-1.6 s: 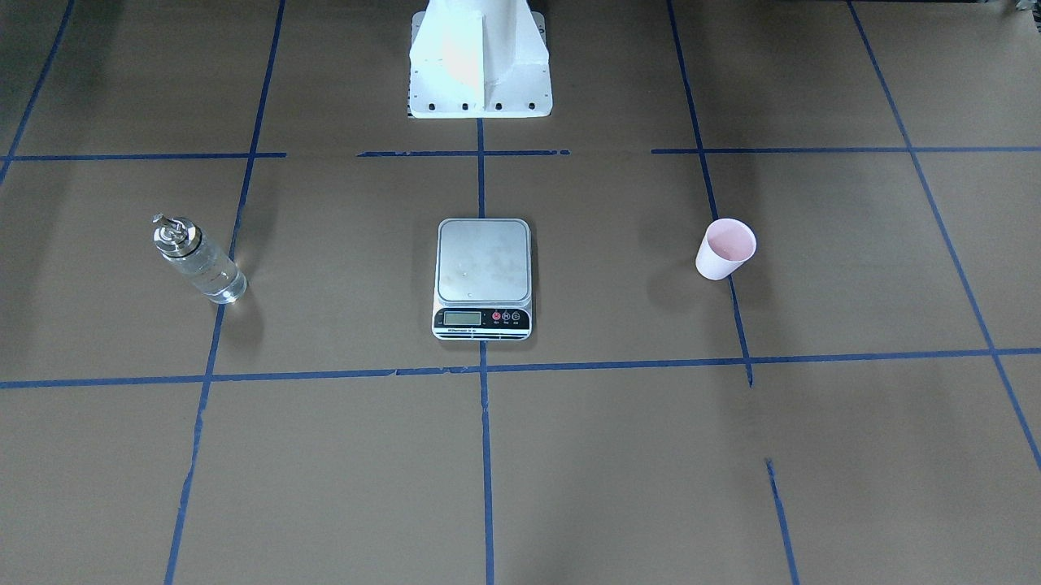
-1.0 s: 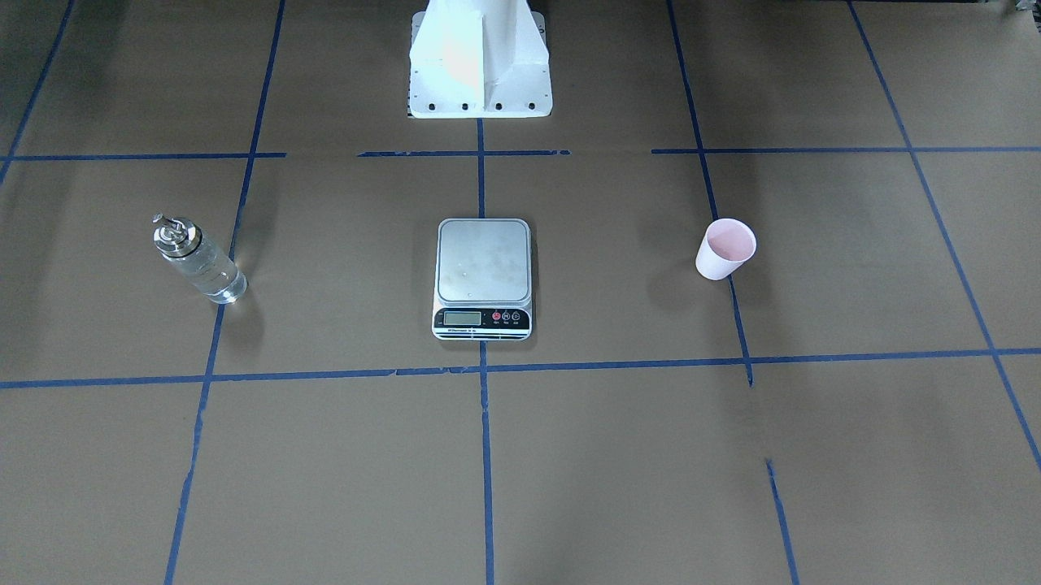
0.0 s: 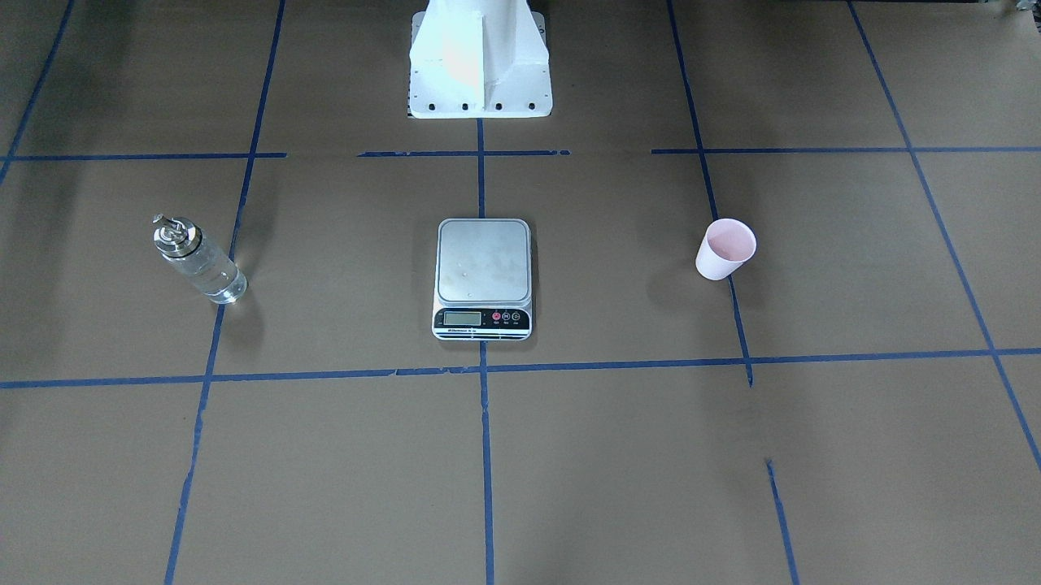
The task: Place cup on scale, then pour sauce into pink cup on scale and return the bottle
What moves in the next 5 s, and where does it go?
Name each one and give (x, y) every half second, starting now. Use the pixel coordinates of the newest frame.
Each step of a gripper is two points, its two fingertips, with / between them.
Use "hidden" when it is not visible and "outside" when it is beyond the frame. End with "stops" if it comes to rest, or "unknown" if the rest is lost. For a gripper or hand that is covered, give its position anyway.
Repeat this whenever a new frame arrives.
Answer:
pink cup: (725, 249) (725, 249) (725, 249) (725, 249) (725, 248) (719, 246) (714, 244) (652, 247) (565, 252) (494, 256) (487, 260)
right gripper: outside outside (846, 255)/(906, 273) (797, 254)/(846, 267) (745, 251)/(780, 259) (742, 248)/(766, 253) (739, 245)/(751, 247) (678, 246)/(686, 248) (590, 250)/(597, 251) (519, 254)/(525, 254) (509, 253)/(520, 255)

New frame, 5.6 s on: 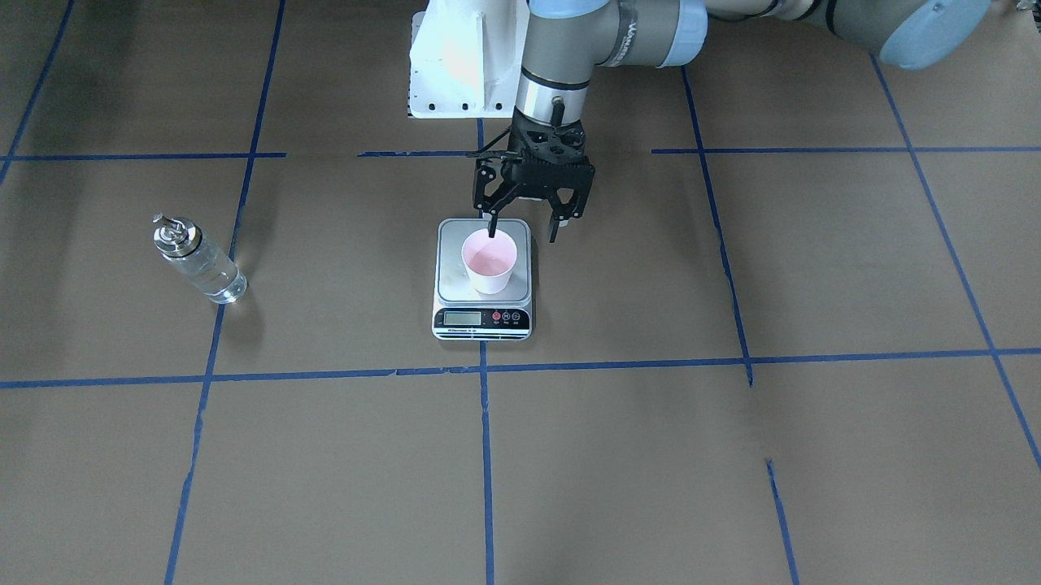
left gripper: outside outside outside (128, 169)/(195, 161) (159, 193)/(222, 186) (176, 218)/(239, 213) (175, 227)/(242, 224) (170, 235)/(238, 232) (161, 244)/(229, 241) (164, 261)/(232, 258) (166, 276)/(233, 273)

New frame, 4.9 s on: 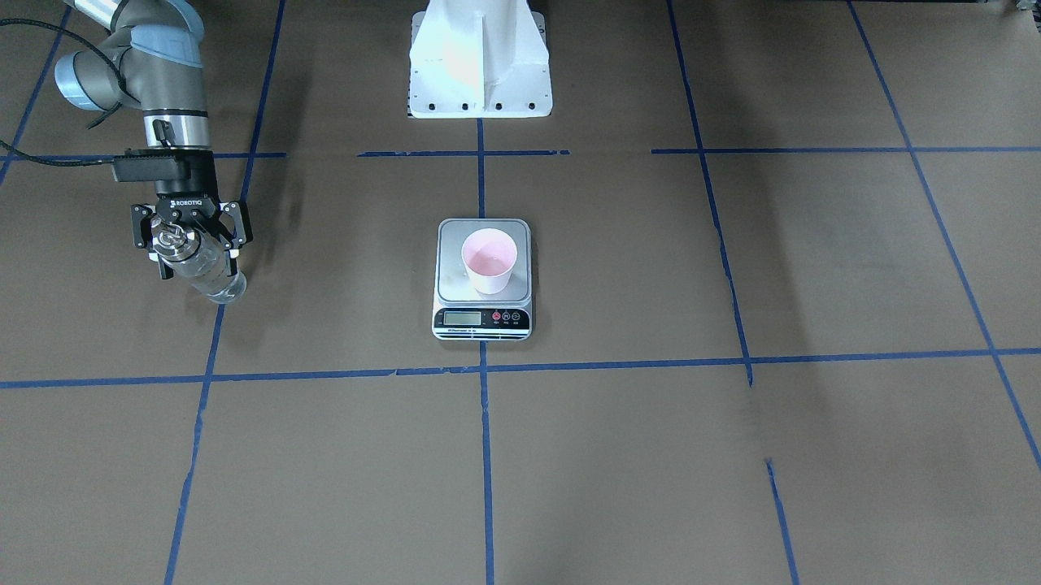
clear glass bottle with metal spout: (200, 262) (194, 256) (199, 251) (205, 247) (243, 262) (309, 257) (346, 259) (356, 259) stops
left gripper: (166, 276)/(234, 273) (169, 273)/(225, 270) (174, 271)/(231, 267) (179, 270)/(239, 263) (217, 283)/(277, 276) (280, 273)/(336, 277) (327, 267)/(367, 279) (345, 265)/(374, 279) (353, 263)/(373, 278) (360, 261)/(373, 277) (363, 260)/(372, 276)

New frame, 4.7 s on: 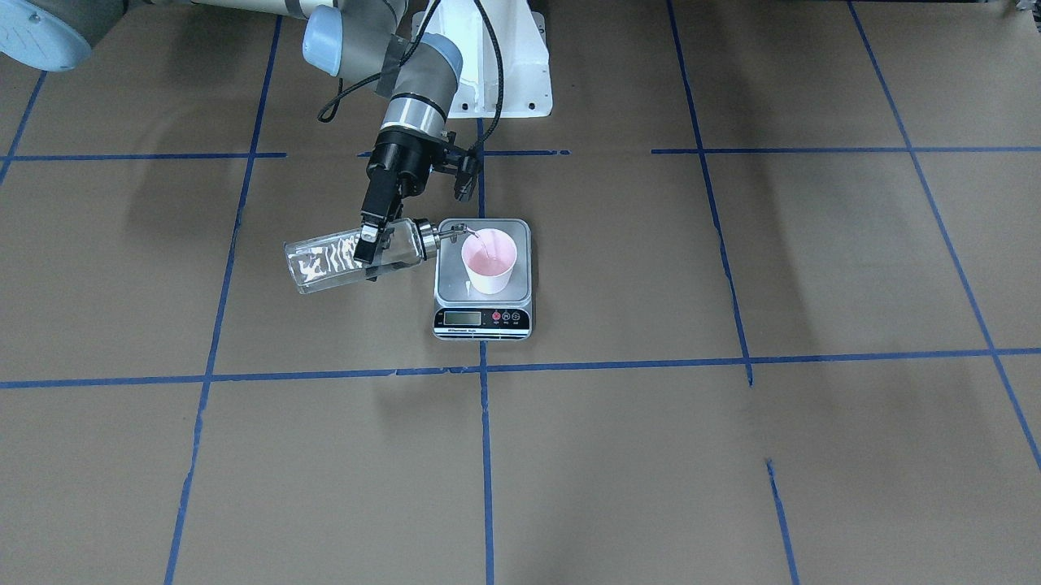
clear glass bottle with metal spout: (361, 255) (361, 255) (361, 255) (361, 255) (362, 255) (365, 254) (369, 254) (376, 256) (375, 231) (336, 225) (285, 227)
left gripper: (363, 260)/(372, 276) (363, 260)/(372, 276) (363, 260)/(372, 276) (364, 260)/(372, 276) (364, 259)/(375, 276) (364, 258)/(380, 276) (363, 258)/(388, 276) (357, 264)/(403, 275) (346, 247)/(405, 250) (306, 244)/(367, 245) (257, 247)/(316, 248)

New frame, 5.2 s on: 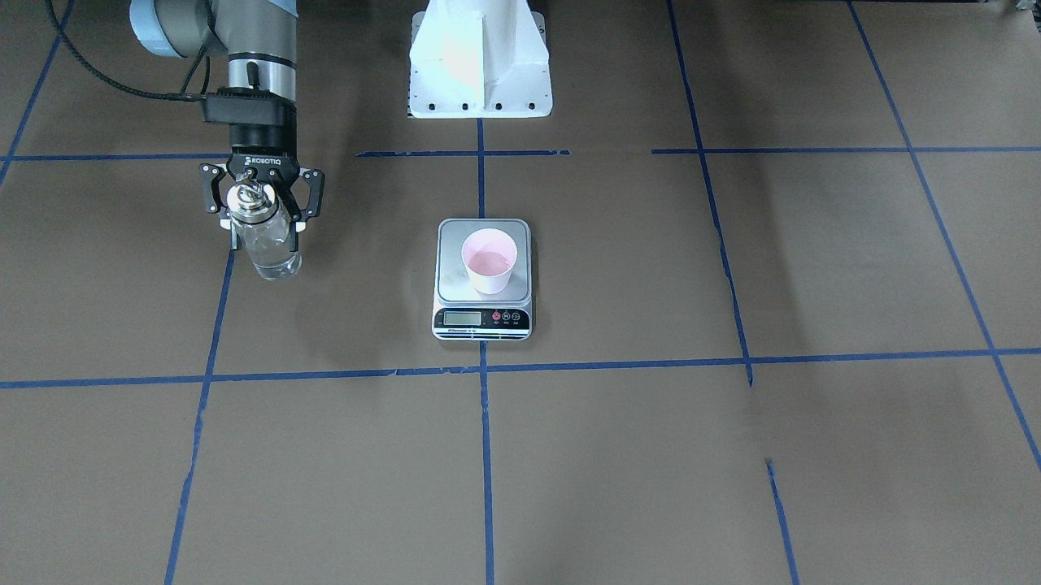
clear glass bottle with metal spout: (263, 228) (246, 235) (236, 239) (227, 244) (224, 250) (225, 252) (226, 252) (229, 250) stops
left gripper: (236, 249)/(294, 249) (218, 253)/(275, 254) (209, 257)/(266, 258) (201, 260)/(256, 262) (197, 266)/(252, 267) (197, 268)/(251, 270) (198, 268)/(253, 270) (202, 261)/(261, 263) (206, 251)/(272, 254) (211, 241)/(282, 244) (213, 237)/(284, 241)

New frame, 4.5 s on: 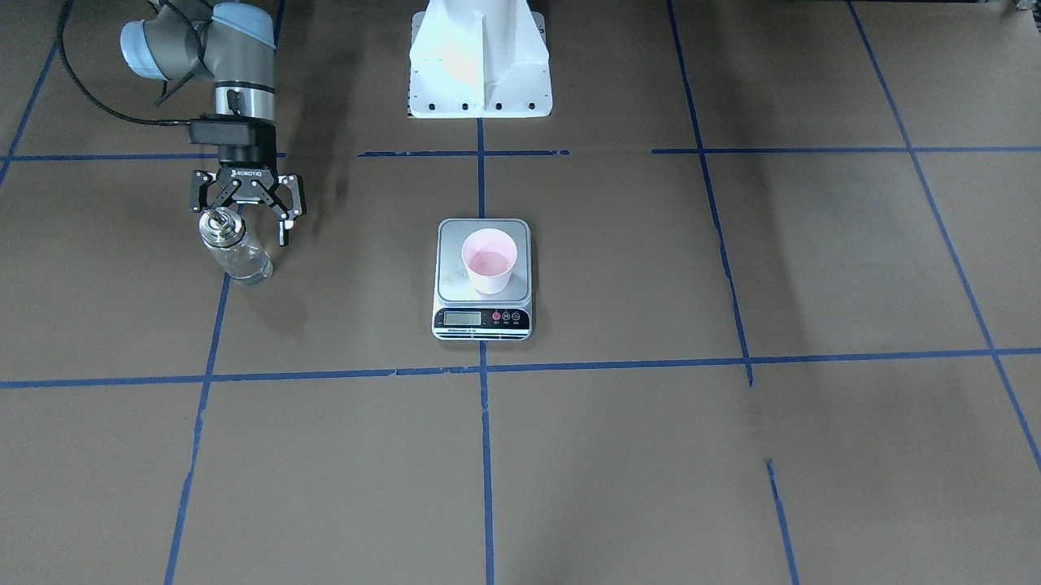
left gripper: (211, 240)/(283, 244) (213, 237)/(284, 240) (217, 232)/(286, 235) (240, 212)/(306, 209) (264, 192)/(326, 183) (215, 212)/(288, 202) (156, 237)/(242, 226) (98, 261)/(197, 250) outside outside outside

